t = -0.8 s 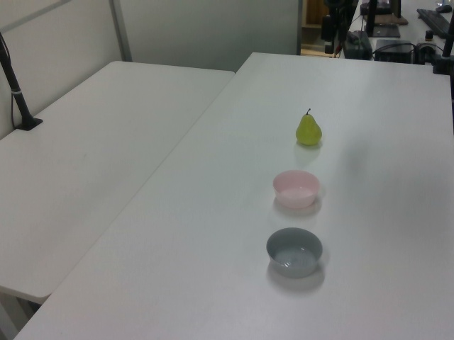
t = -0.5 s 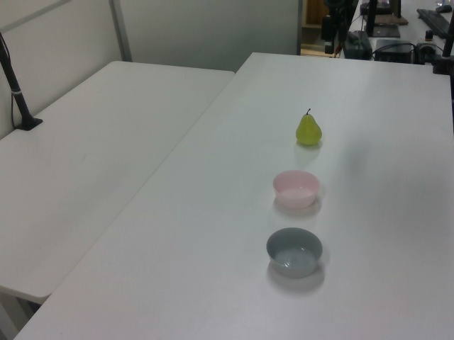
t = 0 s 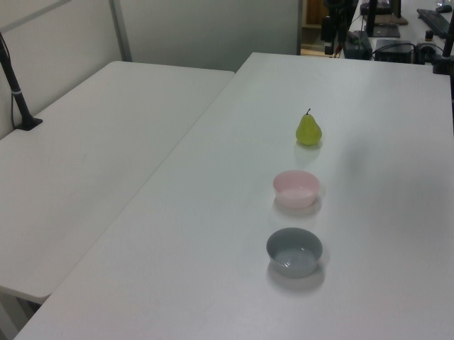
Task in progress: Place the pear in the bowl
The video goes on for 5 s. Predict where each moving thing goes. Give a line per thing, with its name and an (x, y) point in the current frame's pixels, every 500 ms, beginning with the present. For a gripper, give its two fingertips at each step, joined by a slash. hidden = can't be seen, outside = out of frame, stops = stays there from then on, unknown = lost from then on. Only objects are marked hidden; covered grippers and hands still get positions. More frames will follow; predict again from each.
green pear: (309, 131) (309, 131) (309, 131) (309, 131) (309, 131) (308, 130) (308, 129) (307, 107) (304, 99) (294, 123) (288, 155)
gripper: (342, 42)/(330, 55) (339, 49)/(328, 61) (317, 87)/(311, 101) (313, 110)/(309, 125) (315, 118)/(312, 133) (316, 119)/(313, 135) (314, 123)/(313, 135) (313, 104)/(312, 115) (314, 91)/(313, 102) (299, 117)/(299, 128) (295, 152)/(296, 166)

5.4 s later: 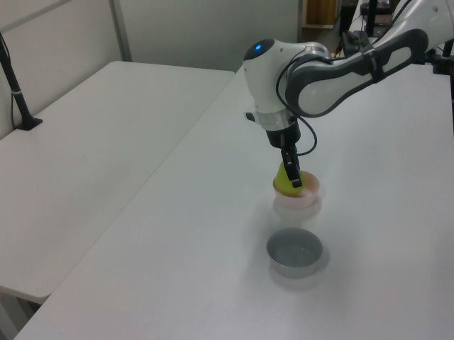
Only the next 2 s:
gripper: (296, 170)/(297, 185) (295, 172)/(297, 195) (291, 147)/(292, 170) (305, 97)/(299, 114) (324, 70)/(314, 84)

